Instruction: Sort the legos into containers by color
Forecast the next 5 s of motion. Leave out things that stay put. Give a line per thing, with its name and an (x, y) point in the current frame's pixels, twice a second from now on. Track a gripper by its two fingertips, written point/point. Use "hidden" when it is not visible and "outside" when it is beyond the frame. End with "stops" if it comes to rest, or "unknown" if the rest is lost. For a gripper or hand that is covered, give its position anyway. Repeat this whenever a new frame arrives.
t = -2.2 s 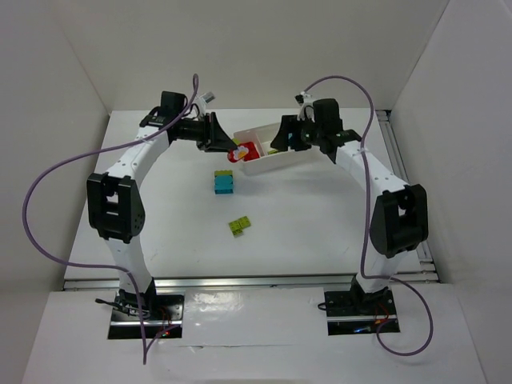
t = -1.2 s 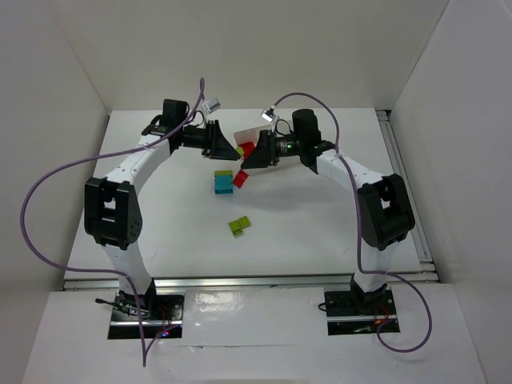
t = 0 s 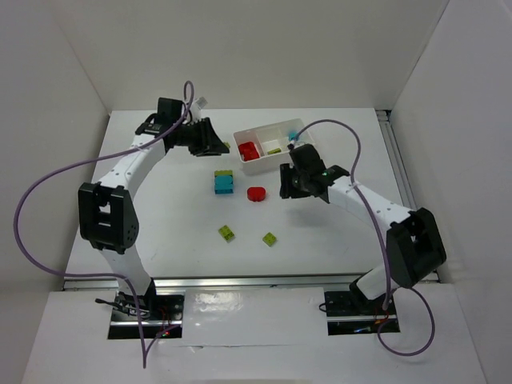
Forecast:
white three-compartment tray: (274, 146) (274, 146) (274, 146) (274, 146) (274, 146) (275, 148) (279, 157) (286, 160) (297, 161) (302, 160) (302, 160)
small lime square lego: (226, 146) (259, 127) (277, 135) (269, 146) (268, 146) (269, 148) (277, 154) (283, 158) (290, 159) stops
red block lego: (249, 150) (249, 150) (249, 150) (249, 150) (249, 150) (250, 151) (257, 153) (263, 157) (270, 162) (274, 165) (274, 165)
small teal square lego: (294, 137) (294, 137) (294, 137) (294, 137) (294, 137) (296, 141) hidden (314, 160) (317, 155) hidden (320, 151)
flat lime lego: (274, 151) (274, 151) (274, 151) hidden hidden hidden (274, 162) (281, 166) (293, 168) (299, 168) (299, 168)
robot's left gripper: (222, 154)/(228, 152) (254, 134)/(259, 132) (274, 142)/(280, 140) (270, 143)/(285, 137) (228, 138)/(243, 132) (205, 147)/(222, 141) (204, 148)/(220, 142) (209, 163)/(226, 157) (210, 169)/(230, 165) (212, 194)/(231, 193) (235, 192)/(256, 200)
robot's right gripper: (282, 194)/(292, 193) (304, 176)/(315, 178) (316, 169)/(326, 172) (313, 157)/(326, 161) (298, 118)/(317, 124) (298, 133)/(313, 137) (303, 168)/(316, 171) (318, 174)/(326, 176) (337, 159)/(347, 163) (316, 141)/(336, 147) (304, 161)/(325, 164)

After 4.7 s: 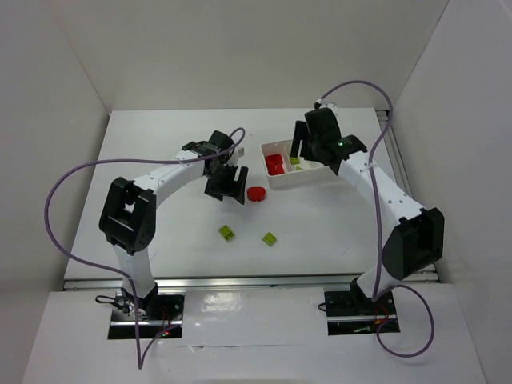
red rounded lego with flower print: (256, 194) hidden hidden hidden (250, 188) (274, 160) stops
robot's left gripper: (222, 199)/(242, 202) (243, 189)/(261, 202) (248, 188)/(263, 201) (256, 197)/(266, 207) (246, 174)/(259, 182) (269, 156)/(282, 161) (268, 156)/(284, 162) (260, 149)/(281, 156) (225, 138)/(248, 141) (221, 142)/(245, 144) (212, 198)/(236, 202)
robot's right gripper: (297, 150)/(318, 154) (314, 156)/(336, 162) (319, 158)/(341, 164) (320, 161)/(340, 166) (321, 157)/(341, 163) (323, 164)/(342, 170) (301, 190)/(321, 192) (267, 227)/(286, 217) (264, 242)/(277, 231) (268, 229)/(275, 224) (294, 145)/(303, 144)

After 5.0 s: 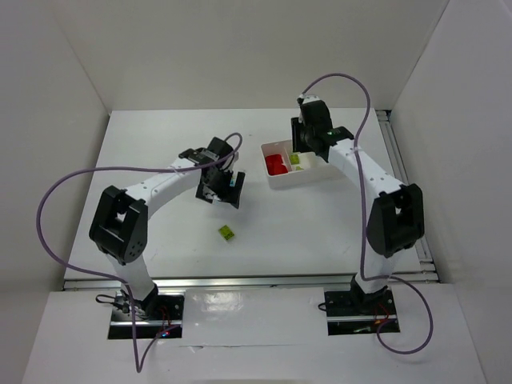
lime stepped lego: (226, 233) (226, 233) (225, 232) (222, 230) (218, 227) (240, 198) (276, 155) (296, 154) (297, 162) stops
robot's left gripper: (212, 201)/(236, 205) (210, 218)/(233, 223) (215, 227)/(236, 231) (204, 234)/(224, 236) (208, 225)/(227, 226) (219, 213)/(227, 215) (274, 142)/(281, 143) (296, 150)/(301, 150) (295, 147)/(311, 147) (234, 152)/(255, 152) (212, 189)/(236, 189)
robot's right gripper: (294, 146)/(304, 144) (293, 153)/(310, 153) (293, 148)/(311, 148) (293, 149)/(311, 149) (293, 151)/(311, 151) (296, 149)/(315, 150) (331, 142)/(350, 147) (332, 152)/(351, 158) (335, 153)/(353, 159) (332, 152)/(351, 158) (327, 150)/(346, 156)

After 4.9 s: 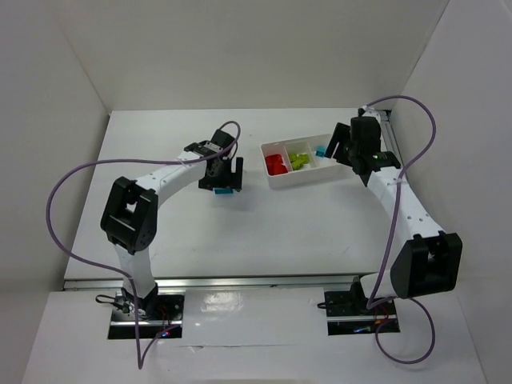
long lime lego: hidden hidden hidden hidden (246, 154) (254, 157) (255, 158) (262, 152) (278, 138) (300, 141) (303, 157)
teal rounded lego: hidden hidden hidden hidden (241, 161) (249, 164) (250, 165) (251, 165) stops
robot's left gripper: (212, 189)/(237, 189) (210, 194)/(234, 193) (212, 191)/(234, 190) (215, 189)/(232, 188) (224, 171)/(241, 175) (235, 172)/(249, 177) (236, 171)/(250, 177) (237, 172)/(250, 177) (239, 170)/(252, 176) stops
robot's right gripper: (328, 150)/(347, 156) (323, 153)/(342, 158) (321, 154)/(340, 160) (321, 154)/(340, 160) (291, 129)/(308, 132) (259, 145)/(272, 151) (253, 151)/(260, 158) (252, 155)/(256, 160) (276, 138)/(280, 142) (299, 139)/(306, 142) (296, 146)/(312, 149)

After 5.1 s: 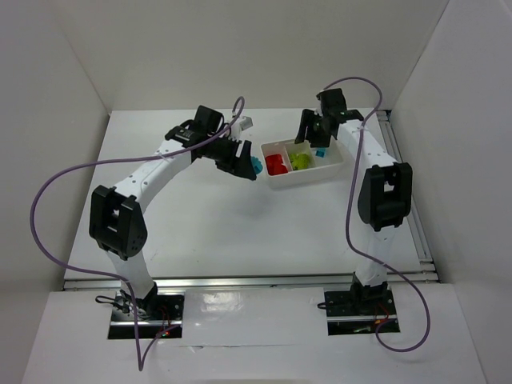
teal rounded lego: (254, 165) (254, 164) (255, 163) (258, 161) (293, 144) (328, 143) (325, 158) (323, 160) (323, 160) hidden (323, 160)
robot's left gripper: (242, 172)/(254, 177) (241, 171)/(254, 176) (241, 169)/(254, 175) (242, 168)/(255, 175) (242, 170)/(255, 176) (265, 161)/(278, 166) (273, 161)/(287, 165) (302, 150)/(314, 153) (280, 165)/(289, 171) (270, 167)/(278, 178) (268, 167)/(277, 178)
robot's right gripper: (296, 142)/(310, 146) (259, 145)/(270, 153) (248, 155)/(253, 161) (254, 155)/(257, 160) (293, 135)/(300, 138) (326, 136)/(335, 139) (322, 137)/(342, 142) (334, 141)/(356, 149) (301, 141)/(317, 151) (290, 151)/(297, 166) (272, 158)/(279, 171)

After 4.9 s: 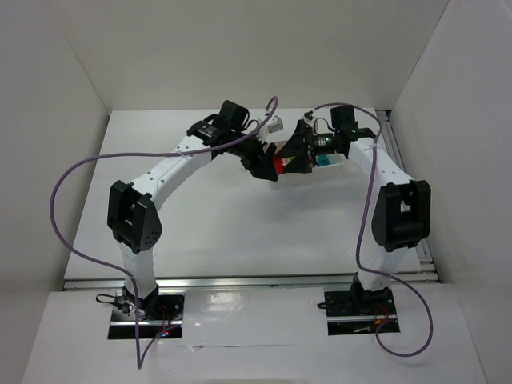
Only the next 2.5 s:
teal rectangular lego: hidden hidden hidden (322, 142) (325, 150) (322, 154)
robot's left gripper: (268, 167)/(277, 178) (269, 166)/(277, 177) (265, 160)/(278, 175) (234, 151)/(253, 157) (224, 151)/(245, 155) (223, 151)/(244, 154)
robot's right gripper: (276, 157)/(282, 170) (265, 167)/(268, 173) (280, 152)/(283, 157) (316, 137)/(324, 141) (319, 142)/(341, 149) (333, 124)/(358, 131)

